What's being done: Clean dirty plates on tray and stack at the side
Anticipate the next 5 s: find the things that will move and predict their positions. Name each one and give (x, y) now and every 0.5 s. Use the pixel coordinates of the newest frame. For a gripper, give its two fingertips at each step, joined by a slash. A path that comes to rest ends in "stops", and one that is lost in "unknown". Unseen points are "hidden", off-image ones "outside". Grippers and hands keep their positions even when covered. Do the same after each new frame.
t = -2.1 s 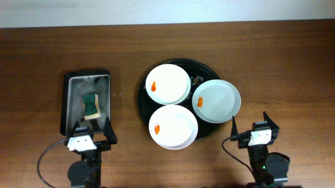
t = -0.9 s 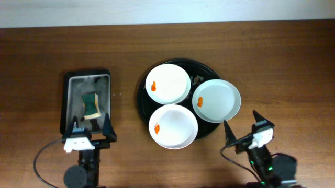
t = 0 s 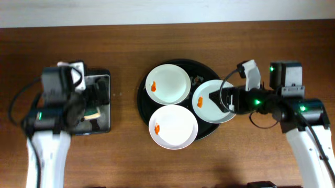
green and yellow sponge: (91, 106) (91, 106) (91, 106) (91, 107) (89, 102) (90, 104) (92, 90) (132, 81) (158, 83) (162, 85) (172, 88)
cream white plate: (168, 84) (168, 84) (168, 84) (168, 84) (168, 84) (168, 84) (168, 84) (168, 84) (168, 84) (170, 84) (175, 85)
pale blue-grey plate: (216, 101) (216, 101) (216, 101) (216, 101) (216, 101) (216, 101) (216, 101) (216, 101) (216, 102) (215, 105) (215, 111)
robot's left gripper: (77, 94)/(106, 89) (86, 105)/(93, 101) (78, 98)/(91, 93) (91, 108)/(91, 108) (81, 94)/(81, 94) (88, 104)/(88, 104) (88, 105)/(88, 105) (146, 65)/(146, 65) (160, 83)/(160, 83) (160, 84)/(160, 84) (172, 90)/(172, 90)
robot's right gripper: (211, 94)/(231, 90) (217, 92)/(238, 91) (217, 91)/(237, 89) (217, 91)/(237, 89) (217, 90)/(237, 89) (216, 92)/(235, 92) (215, 90)/(235, 89) (185, 80)/(201, 81) (184, 87)/(191, 87) (190, 87)/(190, 87) (196, 86)/(197, 86)

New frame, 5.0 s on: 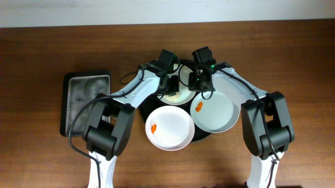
green and yellow sponge: (172, 88) (170, 86) (170, 85) (165, 82) (158, 81) (164, 85) (164, 85) (165, 85) (166, 86) (141, 78) (117, 84)
cream white plate: (175, 85) (175, 84) (176, 84) (175, 84) (188, 83) (206, 77) (211, 69) (211, 73) (255, 82) (284, 85) (284, 85)
pale blue-grey plate: (215, 111) (215, 111) (215, 111) (215, 111) (214, 116) stops
robot's left gripper: (172, 90)/(172, 90) (170, 88)/(170, 88) (168, 87)/(168, 87) (157, 84)/(157, 84) (151, 79)/(153, 79) (165, 84)/(165, 84) (165, 84)/(165, 84) (166, 84)/(166, 84) (166, 85)/(166, 85) (160, 80)/(160, 80) (83, 109)/(85, 108)
robot's right gripper: (196, 86)/(197, 86) (192, 83)/(200, 84) (196, 85)/(196, 85) (196, 86)/(197, 86) (209, 83)/(209, 83) (230, 68)/(230, 68) (231, 59)/(231, 59) (228, 67)/(228, 67) (308, 97)/(308, 97) (279, 62)/(290, 69) (257, 70)/(269, 75)

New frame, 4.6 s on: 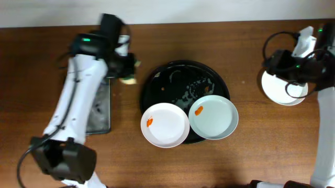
green and yellow sponge: (129, 74) (114, 86) (100, 99) (95, 104) (97, 104) (98, 104) (101, 104) (100, 103) (94, 103) (95, 99) (146, 80)
pale blue-grey plate: (214, 118) (214, 118) (214, 118) (214, 118) (213, 118) (205, 103) (200, 94) stops
rectangular soapy water tray: (86, 103) (87, 102) (88, 101) (89, 100) (89, 100) (90, 100) (93, 101) (92, 101) (87, 99) (90, 101) (91, 101)
robot's left gripper: (133, 74)/(133, 74) (79, 115)/(91, 111) (82, 112)/(86, 110) (83, 100)/(92, 97) (89, 103)/(95, 100) (89, 103)/(95, 100) (90, 104)/(98, 100) (92, 105)/(101, 101) (84, 104)/(93, 102) (98, 106)/(100, 105) (124, 70)/(124, 70)
robot's right gripper: (264, 63)/(276, 68) (257, 71)/(269, 76) (257, 72)/(269, 77) (256, 74)/(268, 79) (232, 134)/(240, 138) (232, 96)/(232, 96) (219, 100)/(228, 102) (216, 103)/(226, 105) (217, 106)/(226, 108) (216, 106)/(226, 109) (223, 102)/(234, 107)

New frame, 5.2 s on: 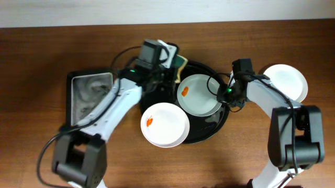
green and yellow sponge: (179, 68) (188, 95) (184, 92) (179, 88) (168, 83) (166, 80) (182, 83) (190, 92) (179, 89) (184, 93) (189, 97)
pale blue-grey plate: (200, 95) (200, 95) (197, 94) (197, 93) (206, 90) (212, 89) (205, 93) (204, 95) (208, 95) (205, 95) (203, 95)
pinkish white plate: (165, 125) (166, 126) (164, 126) (162, 125) (158, 123) stops
robot's left gripper: (172, 70)/(172, 70) (188, 95)/(188, 95) (185, 90)/(185, 90) (177, 89)/(177, 89) (164, 80)/(164, 80) (164, 78)/(164, 78) (186, 81)/(186, 81) (193, 100)/(193, 100) (177, 87)/(177, 87) (185, 87)/(185, 87) (195, 98)/(195, 98)
robot's right gripper: (218, 100)/(222, 101) (219, 98)/(221, 99) (216, 99)/(217, 99) (216, 99)/(216, 99) (231, 86)/(231, 86) (233, 77)/(233, 77) (222, 88)/(222, 88) (223, 90)/(223, 90) (229, 80)/(229, 80) (224, 77)/(224, 77) (220, 85)/(221, 85)

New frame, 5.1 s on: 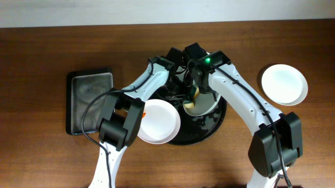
green and yellow sponge: (191, 98) (191, 98) (191, 98) (190, 97) (193, 96) (192, 97) (168, 92) (162, 83) (157, 82) (142, 80) (123, 84)
pale blue-grey plate: (202, 96) (205, 97) (207, 99) (205, 99) (206, 99) (208, 97) (209, 96) (208, 96) (224, 93) (258, 88) (285, 84)
robot's left gripper: (192, 100)/(192, 100) (190, 100)/(190, 100) (188, 99)/(188, 99) (189, 98)/(189, 98) (194, 98)/(194, 98) (191, 99)/(192, 99) (172, 88)/(172, 88) (162, 83)/(163, 83) (162, 83)/(163, 83) (165, 85)/(165, 85) (97, 81)/(97, 81)
robot's right gripper: (221, 84)/(221, 84) (222, 88)/(232, 88) (225, 101)/(225, 101) (220, 97)/(226, 100) (224, 99)/(229, 102) (231, 95)/(231, 95) (239, 92)/(239, 92) (229, 79)/(229, 79) (277, 83)/(277, 83) (295, 88)/(301, 95) (242, 85)/(251, 88)

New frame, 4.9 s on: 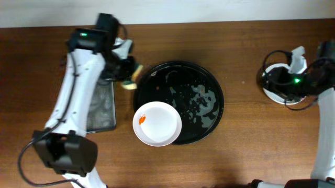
green and yellow sponge: (131, 78) (94, 108) (87, 115) (87, 115) (88, 115) (91, 111) (91, 99) (91, 94) (91, 94) (95, 95) (99, 103)
pinkish white plate: (158, 124) (158, 124) (159, 123) (167, 112) (175, 102) (177, 103) (178, 103) (176, 104) (175, 105) stops
robot's left gripper: (131, 79)/(131, 79) (84, 113)/(86, 112) (82, 114)/(91, 110) (83, 114)/(92, 110) (84, 114)/(93, 110) (92, 104)/(97, 103) (90, 93)/(90, 93) (90, 92)/(90, 92) (90, 92)/(90, 92) (95, 96)/(95, 96) (101, 103)/(101, 103)
robot's right gripper: (257, 82)/(266, 87) (193, 111)/(199, 104) (170, 132)/(182, 133) (176, 136)/(178, 137) (197, 97)/(201, 96) (180, 102)/(203, 98) (195, 99)/(207, 97) (193, 107)/(203, 108) (192, 100)/(201, 100) (195, 102)/(195, 102) (195, 103)/(196, 103)

